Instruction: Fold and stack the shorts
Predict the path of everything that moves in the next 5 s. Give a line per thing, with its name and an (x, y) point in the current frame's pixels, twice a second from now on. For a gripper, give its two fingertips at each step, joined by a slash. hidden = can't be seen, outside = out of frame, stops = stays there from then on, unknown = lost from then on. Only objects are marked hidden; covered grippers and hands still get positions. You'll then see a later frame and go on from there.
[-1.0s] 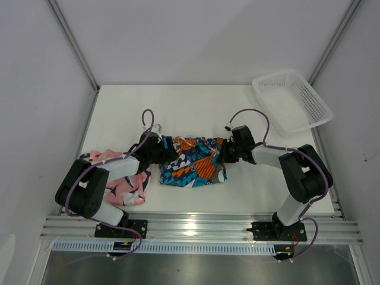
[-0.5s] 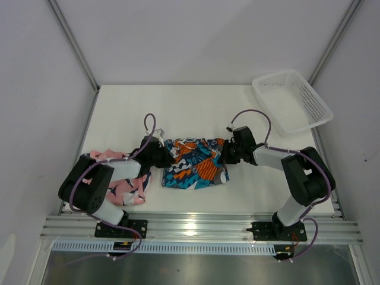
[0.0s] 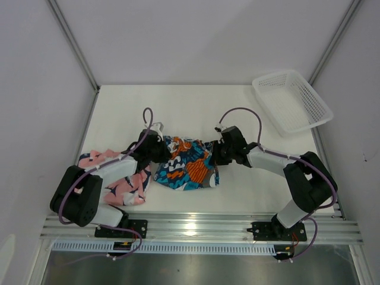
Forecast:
blue and orange patterned shorts: (188, 164) (162, 150) (134, 150) (124, 161) (114, 171) (111, 172) (112, 175) (115, 177) stops
robot's left gripper: (171, 155)/(171, 155) (157, 137)/(157, 137) (101, 144)/(101, 144) (90, 155)/(90, 155) (88, 163)/(88, 163) (87, 160)/(87, 160) (89, 164)/(90, 162) (77, 167)/(91, 152) (86, 158)/(102, 145) (93, 157)/(108, 145) (96, 160)/(109, 149)
robot's right gripper: (210, 163)/(210, 163) (190, 152)/(190, 152) (151, 154)/(151, 154) (135, 173)/(135, 173) (131, 177)/(131, 177) (130, 176)/(130, 176) (128, 177)/(128, 177) (129, 182)/(143, 177) (144, 166)/(158, 163) (132, 166)/(143, 163) (134, 168)/(134, 168)

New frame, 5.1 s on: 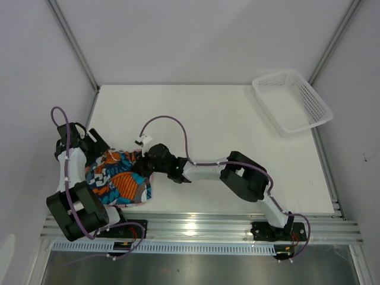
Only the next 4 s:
robot's left gripper: (95, 160)/(109, 149) (92, 159)/(106, 148) (88, 155)/(102, 144) (87, 146)/(101, 134) (88, 146)/(103, 134) (109, 138)/(125, 129) (135, 153)/(150, 148) (134, 161)/(151, 159) (135, 161)/(152, 160)
robot's right gripper: (133, 169)/(133, 169) (143, 162)/(148, 160) (137, 153)/(148, 151) (120, 164)/(126, 163) (118, 173)/(125, 173) (152, 125)/(162, 121) (228, 140)/(247, 139) (245, 154)/(265, 157) (246, 153)/(266, 157)

